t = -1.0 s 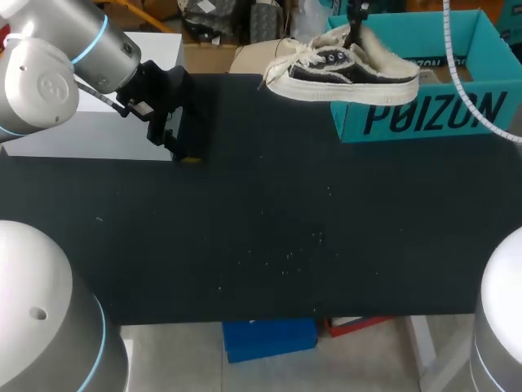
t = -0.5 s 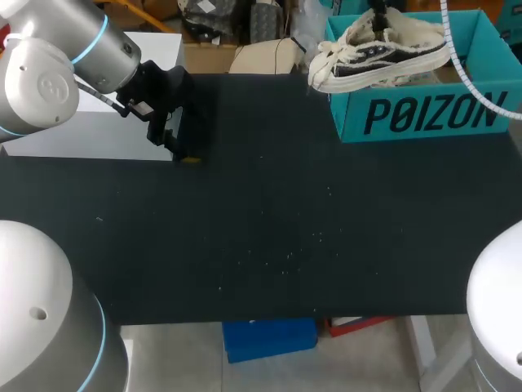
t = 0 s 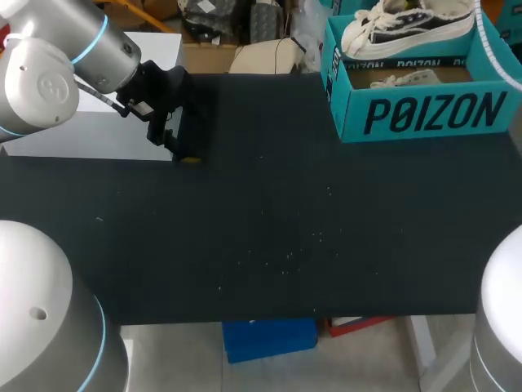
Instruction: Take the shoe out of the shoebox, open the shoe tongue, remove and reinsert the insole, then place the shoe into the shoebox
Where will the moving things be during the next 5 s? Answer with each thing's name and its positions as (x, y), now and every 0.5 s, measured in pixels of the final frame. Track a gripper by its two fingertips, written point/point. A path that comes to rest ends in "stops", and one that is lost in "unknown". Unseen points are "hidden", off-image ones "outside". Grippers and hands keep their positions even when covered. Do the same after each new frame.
black and white sneaker: (409, 26) (418, 24) (417, 35) (416, 46) (415, 55) (413, 58) (410, 62) (408, 61) (406, 59) (405, 61) (403, 66)
robot's right gripper: (408, 9)/(408, 9) (417, 11)/(417, 11) (418, 29)/(418, 29) (417, 37)/(417, 37) (414, 43)/(414, 42) (412, 48)/(412, 48) (408, 49)/(408, 48) (404, 46)/(404, 46) (402, 40)/(402, 39) (402, 47)/(402, 47) (405, 50)/(403, 46)

